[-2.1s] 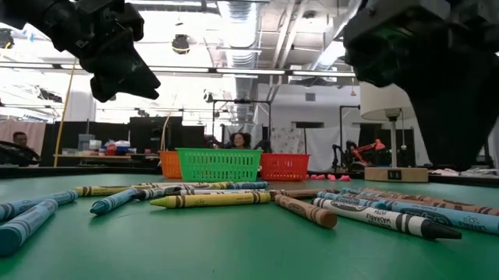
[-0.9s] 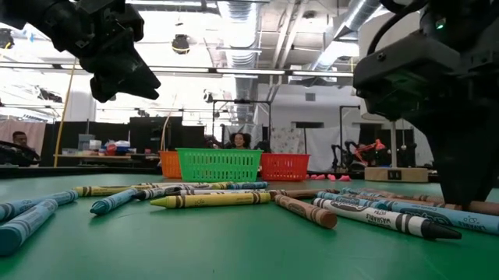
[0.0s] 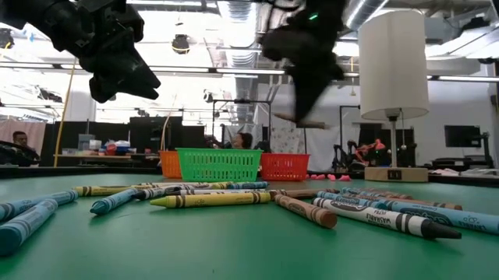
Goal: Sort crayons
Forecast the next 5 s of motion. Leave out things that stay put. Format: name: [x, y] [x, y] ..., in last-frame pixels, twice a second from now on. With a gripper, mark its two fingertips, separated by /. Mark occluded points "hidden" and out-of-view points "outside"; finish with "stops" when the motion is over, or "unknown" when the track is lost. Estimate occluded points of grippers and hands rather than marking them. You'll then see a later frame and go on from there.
blue crayon: [353, 202] [353, 202] [353, 202] [353, 202] [353, 202] [353, 202] [353, 202] [353, 202] [353, 202] [350, 202] [343, 203]
robot's left gripper: [156, 94]/[157, 85] [156, 95]/[158, 86] [155, 95]/[157, 86] [156, 95]/[158, 86] [156, 94]/[158, 85] [157, 95]/[159, 86] [159, 93]/[162, 84] [166, 91]/[170, 84] stops
robot's right gripper: [301, 122]/[301, 122] [217, 85]/[217, 85] [201, 105]/[202, 105] [208, 121]/[210, 121] [205, 121]/[211, 124] [260, 96]/[265, 101] [319, 114]/[325, 117] [374, 140]/[382, 142] [294, 129]/[291, 130] [302, 179]/[294, 177] [310, 197]/[303, 194]

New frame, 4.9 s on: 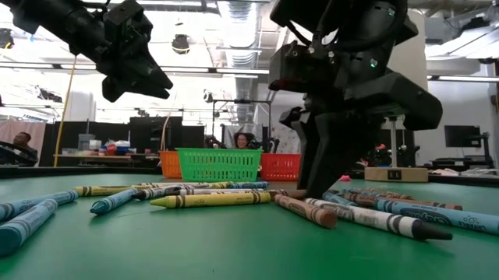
brown crayon: [300, 194] [297, 193] [267, 110] [211, 93] [194, 118] hidden hidden hidden hidden hidden hidden
brown crayon: [388, 194] [388, 194] [388, 194] [388, 194] [388, 194] [388, 194] [388, 194] [388, 194] [388, 194] [392, 195] [408, 196]
blue crayon: [371, 196] [373, 196] [373, 196] [373, 196] [373, 196] [373, 196] [373, 196] [373, 196] [373, 196] [367, 196] [343, 197]
robot's left gripper: [166, 95]/[169, 87] [166, 95]/[169, 87] [161, 82]/[163, 74] [155, 82]/[158, 75] [150, 88]/[153, 82] [150, 89]/[153, 82] [147, 92]/[150, 84] stops
robot's right gripper: [312, 198]/[303, 195] [302, 195]/[302, 195] [268, 111]/[268, 111] [212, 90]/[212, 90] [195, 117]/[195, 117] [192, 127]/[198, 128] [212, 95]/[215, 97] [347, 111]/[353, 114] [396, 170]/[407, 172] [381, 202]/[394, 203] [396, 200]/[406, 201]

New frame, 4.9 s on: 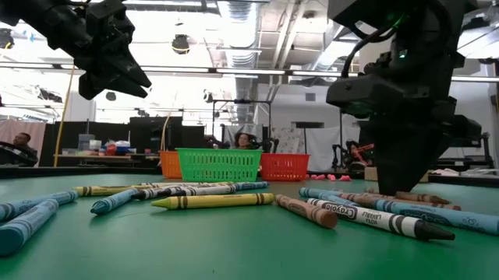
brown crayon: [408, 196] [388, 183] [284, 118] [211, 75] [201, 112] [199, 139] hidden hidden hidden hidden hidden
robot's right gripper: [391, 199]/[403, 200] [389, 196]/[390, 196] [270, 110]/[270, 110] [208, 65]/[208, 65] [202, 102]/[202, 102] [194, 130]/[199, 132] [232, 116]/[237, 121] [344, 134]/[350, 138] [357, 189]/[367, 189] [355, 185]/[366, 185] [338, 195]/[350, 197]

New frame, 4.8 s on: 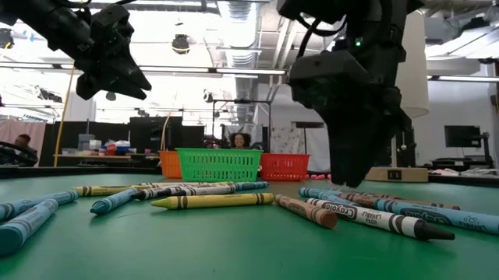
brown crayon: [372, 197] [372, 197] [380, 197] [320, 163] [245, 107] [197, 72] [192, 86] [197, 114] hidden hidden hidden
robot's right gripper: [341, 183]/[352, 186] [342, 200]/[352, 201] [345, 199]/[345, 199] [298, 162]/[298, 162] [224, 99]/[224, 99] [193, 53]/[193, 53] [187, 70]/[187, 70] [199, 102]/[199, 102] [204, 114]/[208, 116] [204, 91]/[207, 92] [270, 105]/[273, 108]

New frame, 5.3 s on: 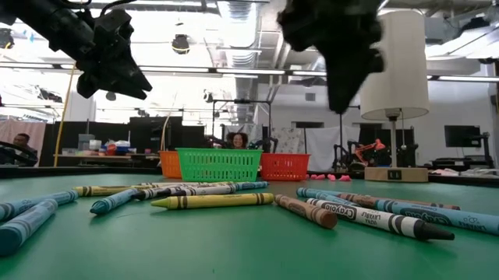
brown crayon: [398, 203] [398, 203] [398, 203] [398, 203] [398, 203] [398, 203] [398, 203] [397, 203] [395, 202] [367, 186] [300, 147]
robot's left gripper: [146, 94]/[150, 88] [154, 83]/[158, 74] [159, 69]/[160, 59] [156, 77]/[157, 67] [155, 79]/[157, 69] [157, 76]/[158, 66] stops
robot's right gripper: [332, 112]/[336, 114] [394, 112]/[403, 119] [364, 107]/[378, 116] [369, 102]/[380, 113] [364, 114]/[367, 121] [380, 149]/[388, 158] [415, 200]/[417, 201] [415, 206]/[416, 205] [418, 222]/[417, 220] [415, 193]/[415, 193] [332, 140]/[332, 140]

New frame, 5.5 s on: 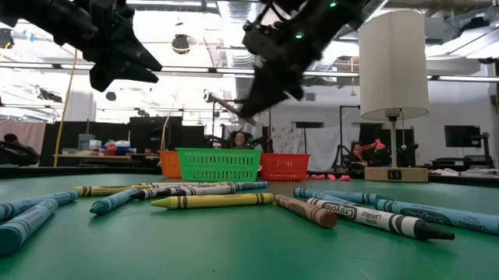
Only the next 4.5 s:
brown crayon: [232, 109] [220, 75] [204, 99] hidden hidden hidden hidden hidden hidden hidden
robot's right gripper: [244, 117]/[244, 117] [221, 71]/[221, 72] [204, 102]/[204, 102] [197, 141]/[197, 142] [201, 135]/[207, 136] [290, 52]/[295, 57] [338, 89]/[343, 98] [335, 131]/[336, 137] [355, 180]/[354, 182] [361, 208]/[360, 209]

